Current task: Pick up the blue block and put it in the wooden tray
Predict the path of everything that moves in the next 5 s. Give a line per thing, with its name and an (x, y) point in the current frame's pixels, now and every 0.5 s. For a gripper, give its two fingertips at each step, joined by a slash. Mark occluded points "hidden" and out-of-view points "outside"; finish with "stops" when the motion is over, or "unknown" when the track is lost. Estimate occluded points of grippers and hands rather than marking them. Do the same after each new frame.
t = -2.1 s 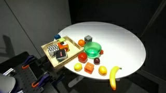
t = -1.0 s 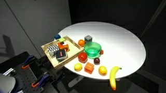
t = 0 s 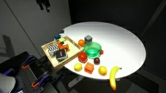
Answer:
gripper: (48, 12)/(43, 10) (51, 18)/(46, 17) (52, 23)/(48, 21) (53, 25)/(49, 23) (53, 29)/(49, 27) (54, 34)/(51, 31) (56, 36)/(53, 33) (57, 36)/(54, 34) (58, 37)/(55, 35) (59, 38)/(55, 36) (59, 39)/(56, 37)

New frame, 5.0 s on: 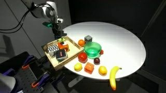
blue block: (57, 37) (56, 35) (56, 34) (56, 37) (56, 40) (56, 44) stops
gripper: (59, 39)/(56, 37) (58, 36)/(55, 35) (57, 35)/(55, 34) (57, 39)/(55, 37) (57, 41)/(55, 39) (57, 38)/(54, 35) (58, 34)/(55, 30) (58, 27)/(55, 24) (53, 24)/(49, 21) (49, 19)/(44, 17) (45, 15)/(41, 13)

